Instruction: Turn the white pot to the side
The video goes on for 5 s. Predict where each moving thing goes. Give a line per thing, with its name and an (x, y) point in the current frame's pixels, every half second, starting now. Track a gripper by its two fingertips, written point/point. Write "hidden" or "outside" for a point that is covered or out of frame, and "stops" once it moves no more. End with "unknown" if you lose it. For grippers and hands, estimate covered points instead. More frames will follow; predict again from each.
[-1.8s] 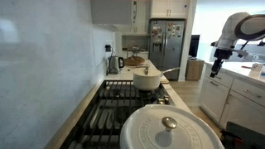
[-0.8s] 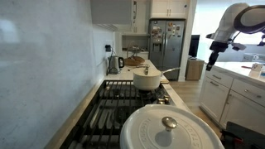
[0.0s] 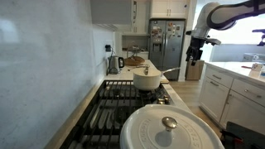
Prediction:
gripper: (187, 61)/(192, 65) (177, 60)/(185, 64) (170, 63)/(180, 67) (163, 65)/(173, 68) (159, 69)/(168, 71) (159, 70)/(167, 72) (160, 71)/(169, 72) (159, 73)/(168, 74) (160, 74)/(166, 75) (162, 74)/(164, 75) (163, 77)/(163, 77)

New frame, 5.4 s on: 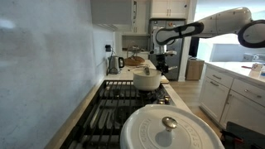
gripper: (163, 77)/(163, 77) (163, 77)/(163, 77) (163, 77)/(163, 77) (163, 77)/(163, 77) (165, 77)/(166, 77) (165, 72)/(168, 74) (166, 71)/(173, 72) (166, 71)/(176, 70) (162, 69)/(172, 70) (160, 69)/(169, 71) (162, 69)/(171, 72)

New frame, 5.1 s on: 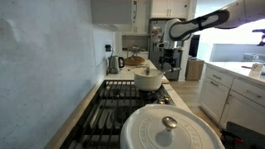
gripper: (162, 69)/(171, 72) (163, 71)/(172, 74) (163, 72)/(168, 74) (164, 72)/(167, 74) (164, 72)/(167, 73) (165, 72)/(167, 74) (166, 73)/(168, 74) stops

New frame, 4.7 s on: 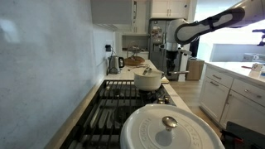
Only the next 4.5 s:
gripper: (168, 74)/(169, 76) (168, 74)/(168, 76) (168, 75)/(168, 76) (168, 75)/(168, 76) (168, 74)/(168, 76) (170, 73)/(169, 77) (171, 72)/(171, 77) (173, 68)/(173, 72) (173, 61)/(174, 64) (174, 58)/(175, 60)

